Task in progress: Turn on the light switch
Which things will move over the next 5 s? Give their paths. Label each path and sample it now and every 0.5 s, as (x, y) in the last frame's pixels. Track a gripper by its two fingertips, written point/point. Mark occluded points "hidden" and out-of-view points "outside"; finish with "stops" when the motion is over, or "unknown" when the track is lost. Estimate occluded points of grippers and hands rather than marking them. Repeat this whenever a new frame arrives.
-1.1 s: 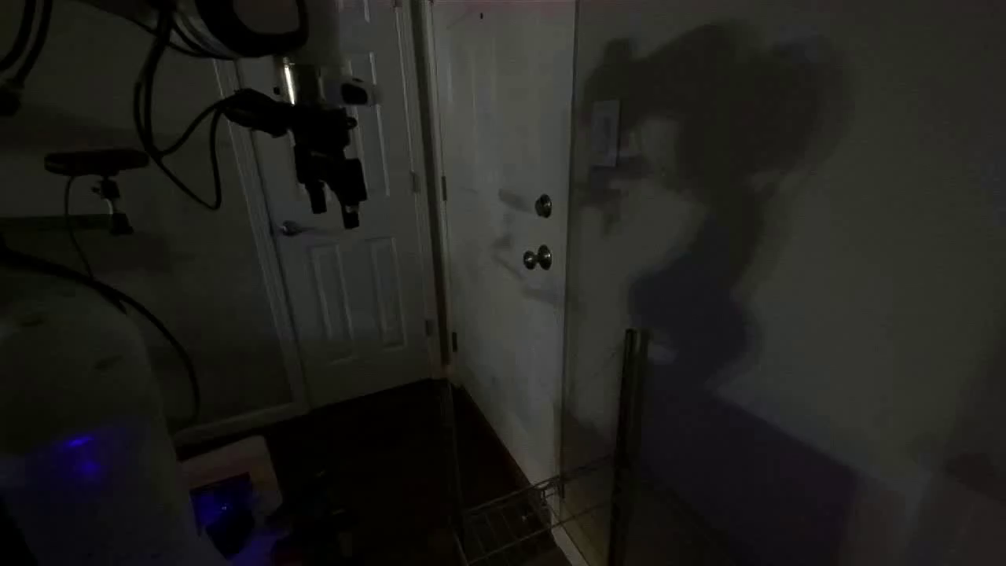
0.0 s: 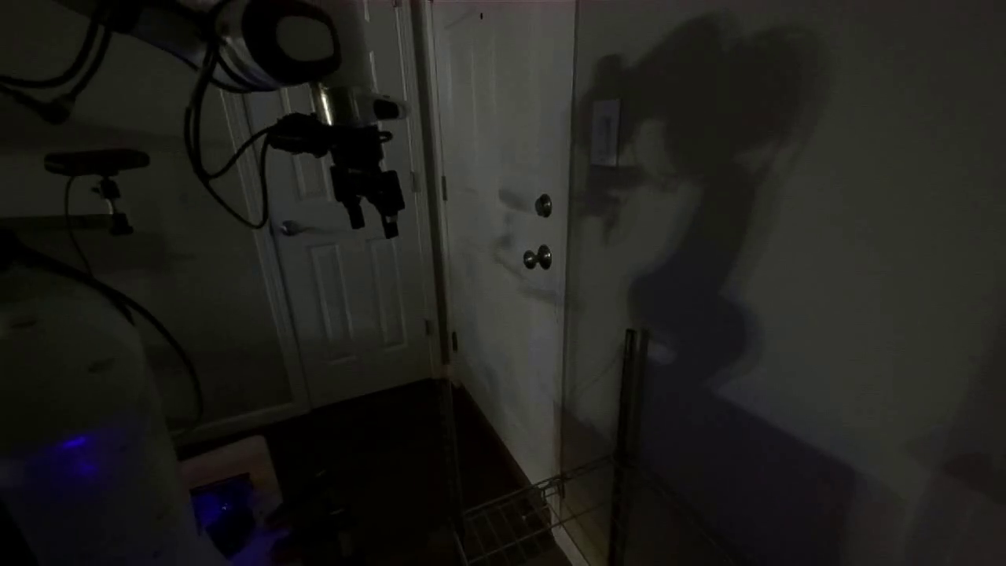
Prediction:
black robot gripper: (357, 226)/(391, 237) (418, 207)/(446, 211) (479, 188)/(501, 184) (518, 174)/(531, 170) (551, 161)/(556, 157) (566, 152)/(571, 149) (569, 150)/(574, 146) (571, 151)/(575, 146) (581, 144)/(585, 139) (591, 136)/(596, 131) (600, 129)/(605, 124)

